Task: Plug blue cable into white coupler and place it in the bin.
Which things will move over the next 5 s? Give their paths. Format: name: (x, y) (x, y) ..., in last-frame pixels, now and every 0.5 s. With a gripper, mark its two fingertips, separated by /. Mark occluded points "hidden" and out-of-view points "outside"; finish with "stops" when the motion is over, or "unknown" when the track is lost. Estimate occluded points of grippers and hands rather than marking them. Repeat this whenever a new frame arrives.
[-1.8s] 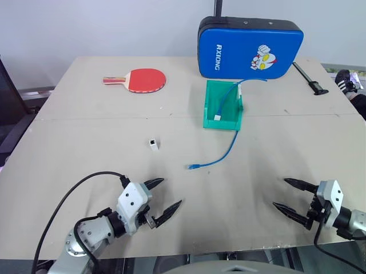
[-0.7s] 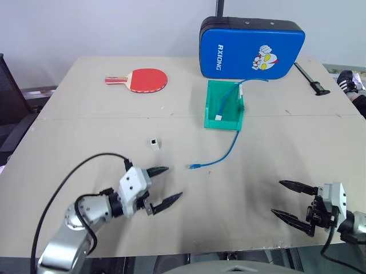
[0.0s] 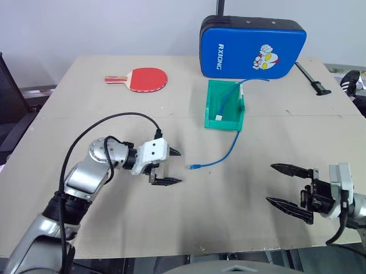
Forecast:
blue network cable: (221, 158) (221, 158) (221, 158) (223, 158) (224, 158) (225, 157) (235, 156) (253, 138) (260, 131) (262, 130) (269, 126)
left gripper: (181, 155)/(182, 180) (188, 158)/(190, 179) (192, 164)/(193, 173) (194, 160)/(195, 168) (194, 160)/(198, 174) (198, 165)/(201, 172) (210, 167)/(211, 170) (226, 158)/(228, 161) (230, 154)/(230, 159) (231, 156)/(232, 160) (215, 157)/(222, 172)
right gripper: (271, 166)/(266, 198) (272, 166)/(264, 197) (272, 165)/(264, 196) (273, 165)/(264, 196) (273, 166)/(265, 198) (274, 167)/(266, 198) (274, 167)/(266, 198) (261, 167)/(255, 187) (236, 150)/(232, 162) (226, 144)/(224, 150) (236, 137)/(234, 141)

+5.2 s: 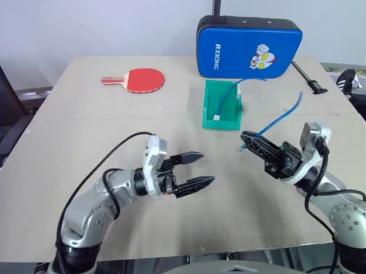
blue network cable: (275, 122) (279, 118) (282, 114) (287, 106) (264, 106) (242, 107) (238, 107) (237, 106) (239, 110) (241, 113) (242, 114)
small white coupler: hidden hidden hidden (160, 142) (187, 145) (214, 147) (219, 148) (218, 148) hidden hidden hidden
left gripper: (204, 155)/(215, 178) (185, 151)/(195, 166) (166, 147)/(174, 154) (157, 143)/(164, 144) (185, 144)/(191, 147) (212, 145)/(218, 150) (217, 146)/(223, 150) (217, 146)/(222, 150) (213, 146)/(222, 154) (209, 146)/(221, 158) (201, 148)/(216, 163)
right gripper: (242, 132)/(240, 136) (242, 132)/(239, 136) (241, 131)/(239, 136) (240, 126)/(237, 132) (229, 129)/(226, 134) (218, 132)/(215, 135) (216, 133)/(213, 136) (217, 133)/(213, 136) (217, 134)/(214, 137) stops

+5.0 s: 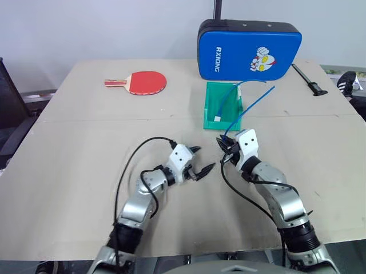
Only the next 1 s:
blue network cable: (242, 114) (240, 94) (234, 85)
left gripper: (201, 148)/(216, 163) (183, 130)/(199, 147) (170, 116)/(187, 134)
right gripper: (220, 135)/(216, 138) (223, 110)/(218, 112) (231, 87)/(220, 92)

